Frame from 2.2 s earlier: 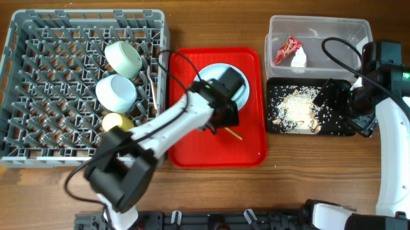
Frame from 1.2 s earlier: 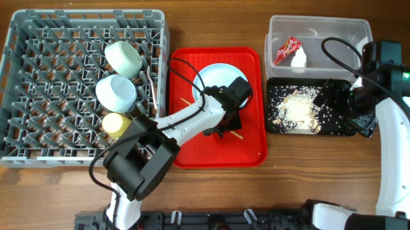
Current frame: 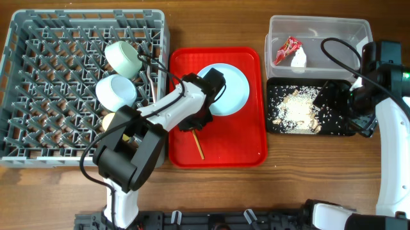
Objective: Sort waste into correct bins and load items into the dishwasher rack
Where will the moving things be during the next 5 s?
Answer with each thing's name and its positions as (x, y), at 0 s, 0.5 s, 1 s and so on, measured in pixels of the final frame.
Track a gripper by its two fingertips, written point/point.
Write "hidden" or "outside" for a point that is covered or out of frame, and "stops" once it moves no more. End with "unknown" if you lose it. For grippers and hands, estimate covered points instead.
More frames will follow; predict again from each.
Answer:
wooden chopstick: (191, 125) (171, 107) (152, 89) (143, 82) (147, 90) (149, 95) stops
light blue plate: (220, 89) (220, 89) (220, 89) (220, 89) (220, 89) (219, 87) (217, 83) (215, 79) (193, 66) (158, 56) (156, 63)
robot's left gripper: (189, 128)/(193, 127) (190, 127)/(190, 127) (164, 88)/(164, 88) (140, 78)/(140, 78) (141, 79)/(151, 78) (215, 88)/(234, 96) (225, 113)/(233, 118) (230, 111)/(230, 111) (205, 62)/(205, 62) (162, 51)/(162, 51) (132, 62)/(151, 54)

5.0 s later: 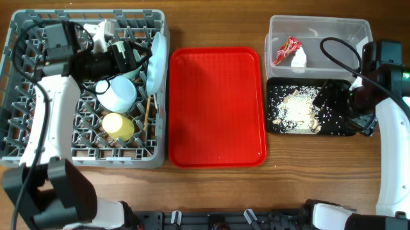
robot's left gripper: (132, 62)/(151, 54) (115, 101)/(146, 90) (116, 121)/(149, 112) (110, 138)/(146, 136) (111, 142)/(146, 139) (111, 142)/(146, 139) (111, 142)/(146, 139) (111, 142)/(146, 139) (111, 142)/(146, 139) (108, 129)/(141, 127) (114, 121)/(146, 123)
robot's right gripper: (316, 104)/(349, 124) (274, 84)/(306, 91) (281, 100)/(315, 104) (301, 113)/(338, 117) (301, 113)/(338, 117) (309, 121)/(348, 121) (289, 116)/(324, 111) (285, 119)/(319, 115) stops

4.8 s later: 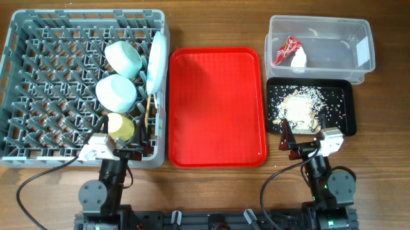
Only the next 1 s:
robot's left gripper: (107, 116)/(141, 118) (114, 121)/(146, 123) (114, 121)/(147, 123)

